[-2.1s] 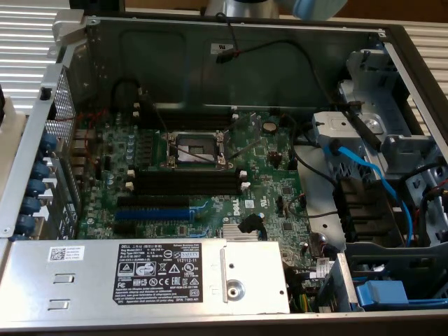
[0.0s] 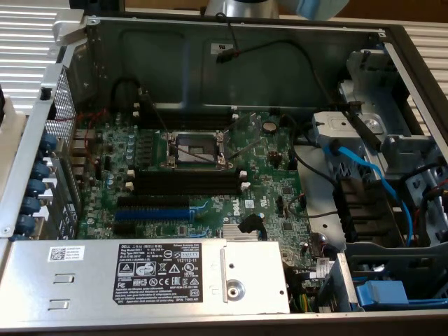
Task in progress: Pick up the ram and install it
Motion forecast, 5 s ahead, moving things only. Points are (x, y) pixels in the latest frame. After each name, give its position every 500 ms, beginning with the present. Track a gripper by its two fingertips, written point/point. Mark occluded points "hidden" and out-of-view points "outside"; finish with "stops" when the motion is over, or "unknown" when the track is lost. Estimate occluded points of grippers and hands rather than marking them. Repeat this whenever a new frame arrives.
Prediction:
green RAM stick: hidden hidden hidden hidden hidden (0, 43) (0, 43) (2, 44) (14, 45) (32, 46) (52, 47)
gripper: outside outside outside outside outside outside outside outside (16, 33)/(15, 35) (33, 35)/(33, 37) (59, 36)/(59, 38)

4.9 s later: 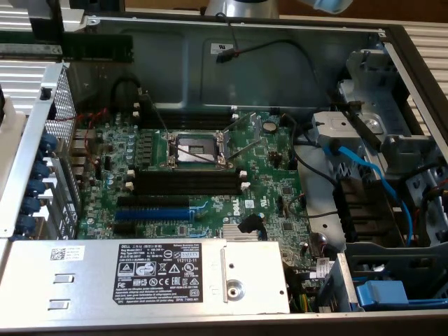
green RAM stick: (48, 47) (71, 48) (100, 48) (125, 46) (146, 42) (162, 35) (173, 30) (176, 31) (178, 34) (179, 41) (179, 48)
gripper: (54, 36)/(54, 38) (79, 37)/(79, 39) (107, 38)/(106, 40) (132, 39)/(132, 40) (151, 32)/(151, 33) (167, 24)/(167, 25) (176, 19)/(176, 21) (179, 22)/(179, 23) (180, 26)/(180, 28) (182, 33)/(182, 35) (181, 40)/(181, 42)

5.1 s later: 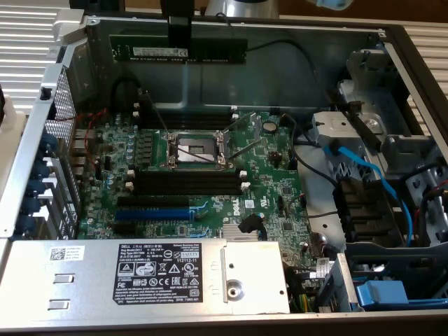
green RAM stick: (179, 49) (184, 53) (187, 57) (187, 62) (187, 67) (187, 73) (186, 79) (186, 87) (187, 92) (188, 96) (188, 100)
gripper: (181, 42)/(181, 43) (188, 45)/(188, 47) (189, 52)/(189, 53) (189, 57)/(189, 58) (190, 61)/(190, 62) (189, 65)/(189, 66) (188, 72)/(188, 73) (188, 79)/(188, 80) (190, 83)/(190, 85) (190, 88)/(190, 90) (190, 93)/(190, 94)

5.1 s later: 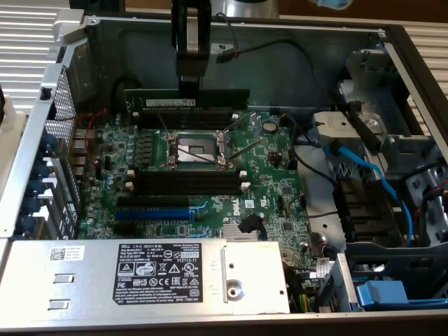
green RAM stick: (188, 101) (187, 101) (187, 100) (187, 100) (187, 100) (187, 100) (187, 101) (186, 106) (186, 109) stops
gripper: (190, 92)/(190, 94) (190, 91)/(190, 93) (190, 91)/(190, 93) (190, 92)/(190, 93) (190, 92)/(190, 93) (190, 92)/(190, 93) (189, 92)/(189, 94) (189, 98)/(189, 99) (189, 103)/(189, 104) stops

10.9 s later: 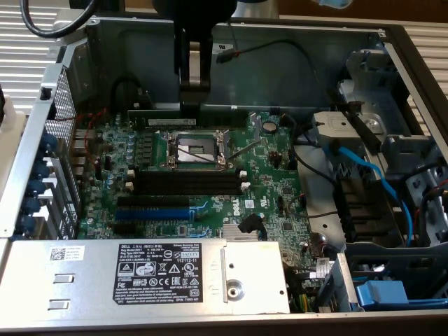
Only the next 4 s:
green RAM stick: (188, 120) (188, 124) (189, 127) (189, 130) (189, 133) (189, 138) (190, 143) (190, 147) (190, 150)
gripper: (191, 113)/(191, 114) (191, 115)/(191, 117) (191, 121)/(191, 123) (191, 125)/(191, 126) (191, 126)/(191, 127) (191, 130)/(191, 132) (193, 137)/(193, 138) (193, 141)/(193, 142) (193, 145)/(193, 146)

